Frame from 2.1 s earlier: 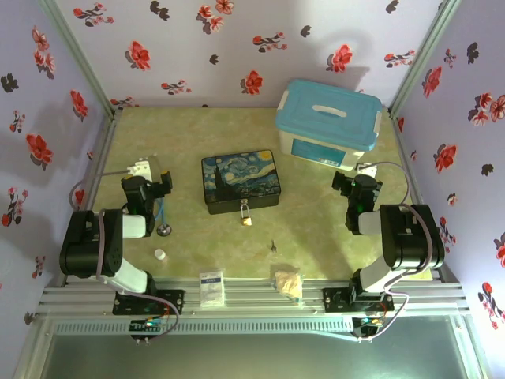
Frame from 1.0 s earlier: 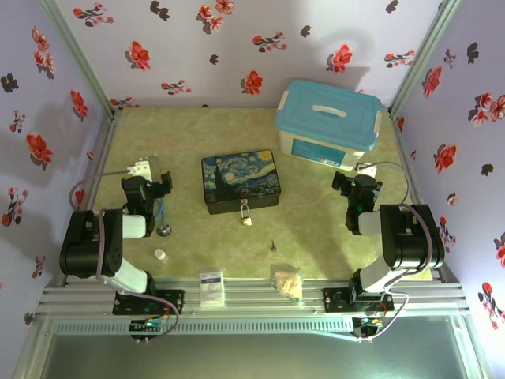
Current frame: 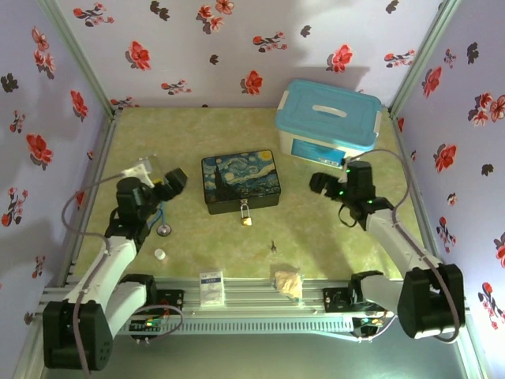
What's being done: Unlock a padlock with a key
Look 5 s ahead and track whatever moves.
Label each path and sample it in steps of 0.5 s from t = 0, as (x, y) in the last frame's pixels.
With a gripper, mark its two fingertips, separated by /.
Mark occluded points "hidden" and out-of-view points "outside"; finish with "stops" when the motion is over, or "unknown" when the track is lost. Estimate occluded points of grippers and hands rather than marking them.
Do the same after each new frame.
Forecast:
small metal key: (273, 247) hidden hidden hidden hidden (267, 237) (259, 231) (256, 225) (254, 222) (244, 206) (240, 200)
robot's left gripper: (160, 180)/(179, 169) (204, 214)/(222, 208) (216, 221)/(235, 213) (217, 220)/(236, 212) (215, 221)/(234, 213) (230, 217)/(247, 214) (256, 210)/(263, 211) (259, 211)/(260, 212) (259, 213)/(259, 213) (242, 192)/(242, 192) (235, 185)/(235, 185)
robot's right gripper: (316, 179)/(339, 186) (274, 226)/(291, 223) (268, 244)/(280, 241) (270, 249)/(279, 246) (269, 246)/(269, 246) (271, 240)/(271, 240) (261, 231)/(262, 230) (258, 224)/(258, 224) (258, 222)/(261, 220) (249, 206)/(256, 200) (243, 199)/(245, 196)

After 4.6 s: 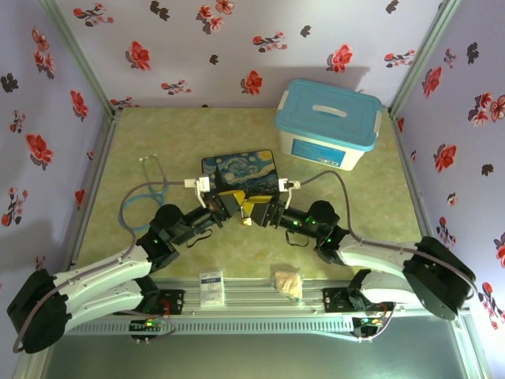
small metal key: (242, 203) (239, 200) (238, 197) (239, 197) (249, 199) (269, 207) (275, 211) (275, 213) (273, 218) (272, 221) (269, 222)
robot's left gripper: (241, 191)/(241, 191) (234, 184)/(234, 184) (236, 185)/(236, 185) (235, 183)/(235, 183) (223, 187)/(233, 185) (231, 218)/(244, 215) (236, 218)/(247, 217) (244, 215)/(250, 215) (248, 213)/(250, 213) stops
robot's right gripper: (246, 203)/(251, 198) (243, 199)/(244, 196) (239, 197)/(239, 196) (240, 196)/(240, 196) (250, 201)/(250, 201) (273, 209)/(273, 209) (276, 212)/(276, 212) (277, 214)/(277, 214) (274, 220)/(274, 221) stops

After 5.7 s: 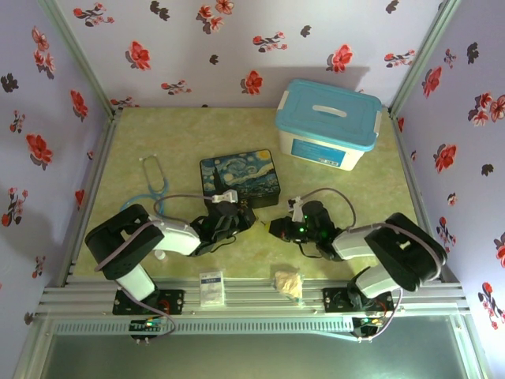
brass padlock: (249, 212) (249, 211) (250, 209) (251, 208) (251, 207) (250, 206) (249, 205) (250, 204) (252, 202) stops
small metal key: (264, 223) (263, 222) (261, 220) (262, 218) (262, 217) (261, 216) (260, 215) (261, 214) stops
robot's left gripper: (252, 213)/(254, 212) (253, 212)/(254, 211) (253, 211)/(254, 210) (254, 209)/(255, 208) (254, 208)/(256, 207) (254, 208)/(255, 207) (253, 205)/(255, 204) (252, 205)/(253, 203) (255, 202)/(256, 201) stops
robot's right gripper: (267, 227)/(267, 227) (262, 226)/(262, 226) (262, 225)/(263, 225) (263, 224)/(263, 224) (264, 221)/(264, 221) (263, 221)/(263, 221) (262, 219)/(262, 219) (260, 220)/(260, 220) (262, 218)/(262, 218) (267, 216)/(267, 216) (266, 216)/(266, 216)

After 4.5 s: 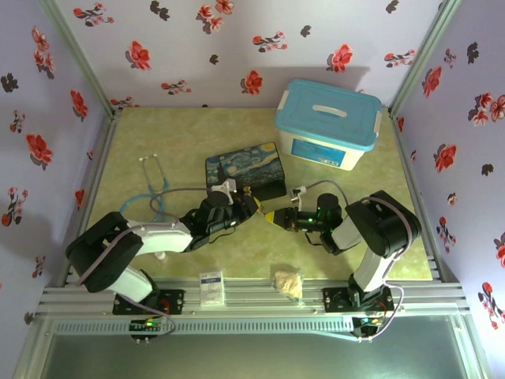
small metal key: (264, 212) (264, 212) (263, 210) (262, 207) (262, 207) (261, 208) (259, 207) (257, 205) (256, 204) (258, 202) (260, 201)
robot's left gripper: (257, 203)/(258, 202) (257, 202)/(259, 201) (258, 199)/(260, 198) (256, 196)/(258, 195) (256, 196)/(258, 195) (255, 198)/(256, 197) (253, 198)/(254, 197) (250, 197)/(251, 196) (252, 193)/(253, 192) stops
robot's right gripper: (267, 216)/(267, 216) (266, 216)/(266, 216) (266, 214)/(266, 214) (265, 210)/(265, 210) (268, 207)/(268, 207) (267, 208)/(267, 208) (264, 209)/(264, 209) (260, 209)/(260, 209) (261, 203)/(261, 203) stops

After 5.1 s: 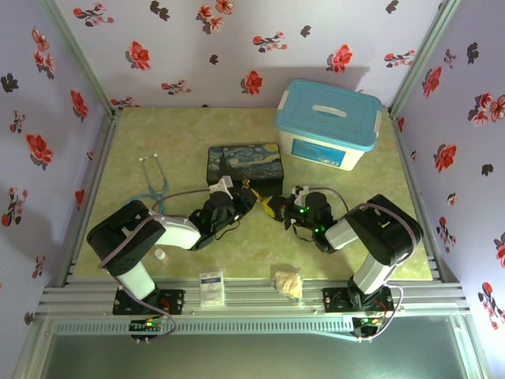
Starry Night tin box: (245, 171) (249, 174) (253, 178) stops
brass padlock: (251, 193) (252, 201) (253, 209) (253, 210) (253, 210) (252, 210) (250, 210) stops
small metal key: (260, 201) (261, 208) (263, 216) (263, 218) (263, 218) (261, 219) (260, 219) (256, 222) hidden (256, 221) (255, 222)
robot's left gripper: (256, 194)/(257, 193) (256, 201)/(257, 200) (257, 210)/(258, 209) (257, 211)/(258, 210) (257, 211)/(258, 210) (255, 211)/(256, 210) (254, 211)/(255, 210) (251, 212)/(253, 211) (250, 210)/(251, 209) (251, 213)/(252, 212) (250, 215)/(253, 213)
robot's right gripper: (263, 202)/(264, 202) (262, 203)/(263, 207) (272, 208)/(278, 210) (268, 229)/(277, 224) (264, 223)/(266, 222) (262, 223)/(262, 222) (261, 224)/(261, 224) (258, 225)/(262, 221) (256, 218)/(257, 217) (256, 223)/(256, 223) (253, 225)/(254, 225)

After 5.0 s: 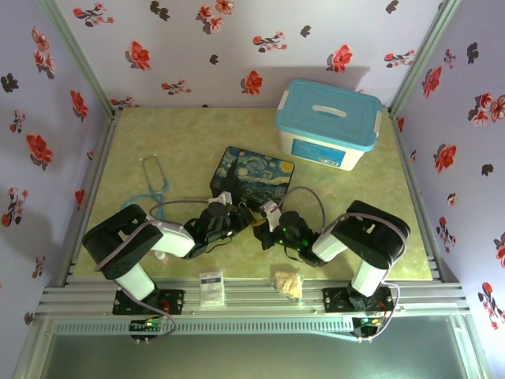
small metal key: (255, 222) hidden hidden hidden hidden hidden hidden hidden hidden (240, 220) (239, 220)
robot's left gripper: (250, 215)/(253, 213) (247, 215)/(249, 214) (243, 213)/(246, 212) (241, 216)/(247, 215) (241, 220)/(247, 219) (235, 220)/(240, 220) (233, 220)/(238, 220) (236, 221)/(245, 223) (228, 206)/(249, 208) (213, 200)/(239, 199) (205, 208)/(230, 203)
robot's right gripper: (253, 225)/(254, 225) (255, 220)/(263, 216) (263, 216)/(271, 212) (266, 216)/(273, 213) (267, 217)/(273, 215) (267, 217)/(274, 214) (268, 216)/(274, 214) (268, 215)/(276, 213) (275, 208)/(288, 205) (281, 197)/(296, 196) (254, 209)/(269, 207)

